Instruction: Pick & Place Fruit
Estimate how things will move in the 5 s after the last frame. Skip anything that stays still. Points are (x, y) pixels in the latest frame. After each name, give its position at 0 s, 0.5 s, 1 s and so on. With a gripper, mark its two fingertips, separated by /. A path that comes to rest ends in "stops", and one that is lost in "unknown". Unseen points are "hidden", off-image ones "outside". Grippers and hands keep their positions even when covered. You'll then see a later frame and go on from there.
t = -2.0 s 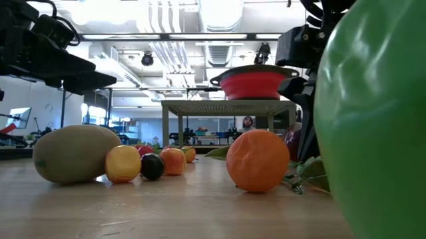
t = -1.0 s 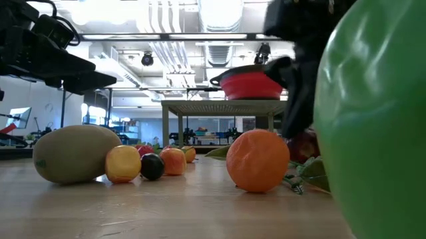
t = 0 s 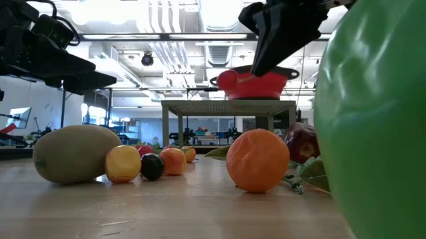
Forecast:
red cherry: (227, 80) (223, 55) (230, 31) (243, 43) (251, 67) hidden hidden hidden hidden hidden hidden
robot's right gripper: (258, 73)/(258, 73) (247, 46)/(247, 46) (250, 29)/(250, 29) (259, 42)/(259, 42) (264, 64)/(264, 64) (268, 69)/(268, 69) (272, 73)/(272, 73) (276, 81)/(276, 81) (275, 80)/(276, 80) (263, 63)/(265, 63) (255, 33)/(255, 34)

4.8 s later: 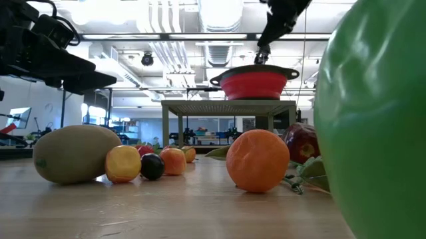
strawberry: (317, 169) (317, 169) (317, 169) (317, 169) (317, 169) (317, 169) (317, 169) (317, 169) hidden (313, 173) (306, 147)
robot's right gripper: (258, 44)/(259, 45) (253, 16)/(253, 16) outside (279, 27)/(279, 27) (293, 54)/(287, 57) (309, 78)/(288, 84) (305, 114)/(282, 115) (295, 149)/(282, 147) (291, 160)/(286, 159) (290, 160)/(290, 160) (286, 141)/(286, 141)

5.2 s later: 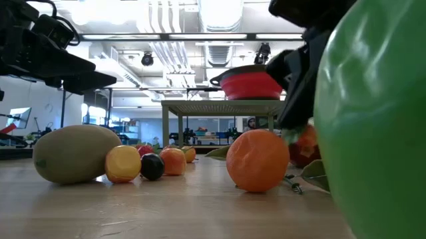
strawberry: (304, 137) (268, 83) (235, 36) (241, 18) (252, 38) (261, 62) hidden hidden hidden hidden hidden
robot's right gripper: (282, 122)/(281, 122) (250, 73)/(250, 73) (226, 28)/(226, 28) (234, 11)/(234, 11) (246, 34)/(246, 34) (254, 61)/(254, 61) (262, 80)/(262, 80) (264, 85)/(264, 85) (263, 85)/(264, 85) (257, 73)/(260, 73) (245, 59)/(246, 59)

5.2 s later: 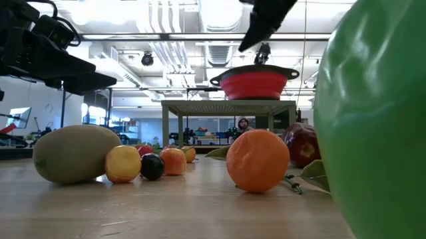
green apple: (393, 121) (393, 121) (393, 121) (393, 121) (393, 121) (393, 121) (410, 114) (403, 100) (346, 35) (262, 2) (245, 32)
robot's right gripper: (241, 48)/(241, 49) (260, 23)/(260, 23) outside outside outside outside outside/(402, 30) outside outside outside (246, 13)/(246, 13)

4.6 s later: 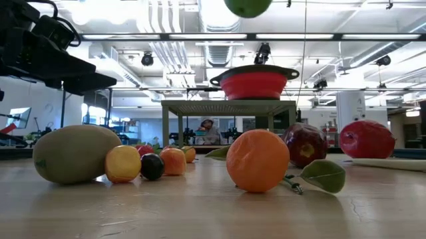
green apple: (248, 0) (244, 40) (248, 69) hidden hidden hidden hidden hidden hidden hidden hidden
robot's right gripper: outside (246, 26)/(246, 26) (244, 60)/(244, 60) (246, 66)/(246, 66) (248, 64)/(252, 65) (252, 50)/(257, 53) (246, 15)/(246, 19) outside outside (305, 19)/(293, 24) (302, 104)/(278, 100)

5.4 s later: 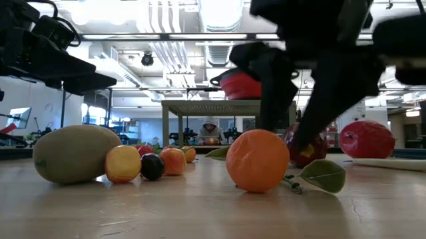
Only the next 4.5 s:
orange with leaves: (258, 161) (260, 161) (251, 151) (242, 71) (242, 15) hidden (239, 8) (240, 33) (240, 59) hidden
robot's right gripper: (294, 144)/(267, 135) (292, 179)/(281, 174) (292, 173)/(292, 173) (279, 95)/(279, 95) (276, 47)/(276, 47) (264, 9)/(264, 9) (256, 25)/(256, 25) (254, 57)/(254, 57) (254, 75)/(254, 75) (254, 85)/(254, 85)

